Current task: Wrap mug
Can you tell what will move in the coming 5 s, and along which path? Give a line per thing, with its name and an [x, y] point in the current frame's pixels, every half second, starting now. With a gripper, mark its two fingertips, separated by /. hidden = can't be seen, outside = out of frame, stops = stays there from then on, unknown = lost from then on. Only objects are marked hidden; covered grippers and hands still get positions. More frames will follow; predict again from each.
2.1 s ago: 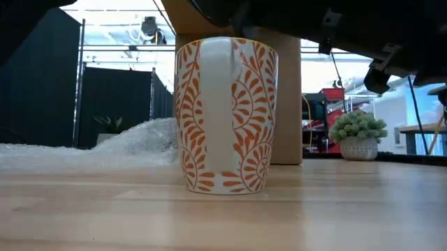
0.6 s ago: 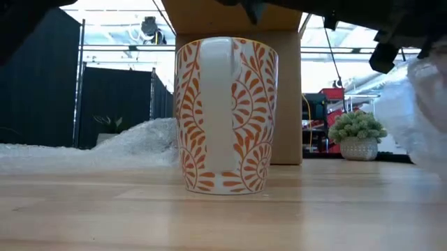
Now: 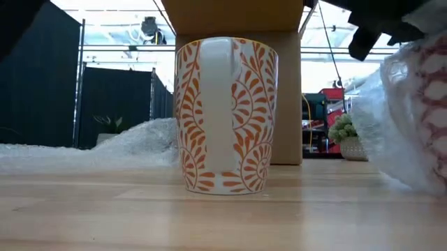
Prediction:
left gripper: outside outside outside [433, 21]/[430, 3] [389, 36]/[391, 23] [387, 47]/[390, 35] [432, 48]/[432, 32] [444, 51]/[443, 34] [446, 52]/[446, 36] outside outside

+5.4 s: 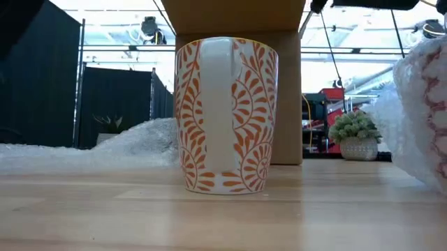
bubble wrap sheet: [432, 110] [433, 111] [434, 111] [434, 112] [434, 112] [434, 112] [433, 110] [435, 107] [437, 104] stops
left gripper: outside outside outside [446, 40]/[446, 24] [446, 41]/[446, 26] [446, 42]/[446, 27] [445, 42]/[445, 26] [438, 38]/[442, 22] [430, 33]/[438, 18] [425, 29]/[434, 15] outside

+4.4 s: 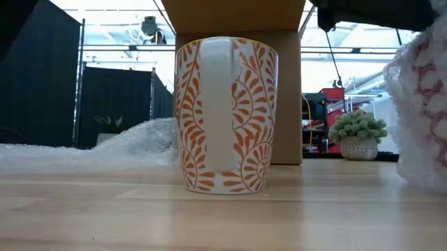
red patterned mug: [446, 112] [446, 112] [446, 108] [444, 114] [442, 117] [439, 119] [432, 117] [434, 123] [439, 123] [442, 123] [443, 123]
bubble wrap sheet: [438, 101] [438, 101] [439, 102] [434, 108] [433, 110] [431, 110] [426, 101] [429, 99] [433, 98] stops
left gripper: [425, 29]/[434, 15] outside outside outside outside [444, 85]/[445, 65] [433, 17]/[437, 3] [426, 61]/[430, 45] [427, 67]/[431, 51] [429, 69]/[433, 52] [435, 62]/[437, 47]

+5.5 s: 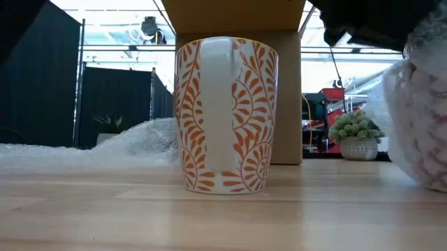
left gripper: [440, 56]/[441, 40] [395, 43]/[401, 31] [420, 53]/[423, 39] [444, 60]/[445, 44] [445, 61]/[446, 45] [445, 61]/[446, 45] [445, 62]/[446, 46] [445, 62]/[446, 46] [443, 56]/[446, 41] [440, 43]/[446, 28] [396, 70]/[405, 60]
right gripper: outside [435, 15]/[446, 22] outside outside outside outside outside outside outside outside [440, 28]/[446, 33]

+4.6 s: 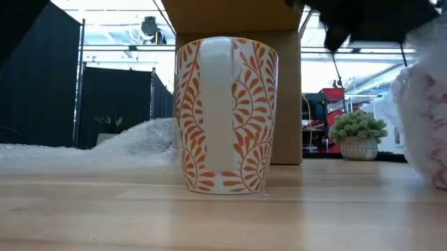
bubble wrap sheet: [439, 103] [440, 106] [442, 111] [439, 110] [439, 109] [438, 108] [437, 110] [441, 110] [441, 111] [441, 112] [442, 115]
left gripper: [440, 42]/[446, 27] [391, 74]/[400, 64] [433, 27]/[435, 15] [431, 60]/[438, 44] [423, 72]/[433, 54] [419, 73]/[430, 54] outside [439, 63]/[446, 46] [433, 66]/[442, 50] [432, 68]/[443, 52] [438, 67]/[446, 51]
right gripper: outside [440, 28]/[446, 33] [423, 44]/[437, 51] [414, 30]/[431, 41] [412, 28]/[426, 38] [410, 32]/[423, 40] [409, 39]/[423, 46] [418, 33]/[432, 42] outside outside outside

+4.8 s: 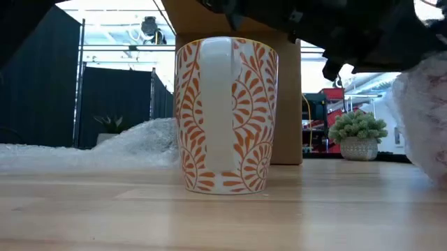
bubble wrap sheet: [441, 114] [444, 117] [444, 118] [445, 118] [446, 119] [446, 119] [446, 119] [446, 114] [434, 75] [386, 0] hidden
left gripper: [437, 68]/[446, 52] [441, 66]/[446, 49] [442, 65]/[446, 49] [443, 65]/[446, 49] [443, 65]/[446, 49] [443, 65]/[446, 49] [443, 64]/[446, 49] [445, 63]/[446, 47] outside outside outside

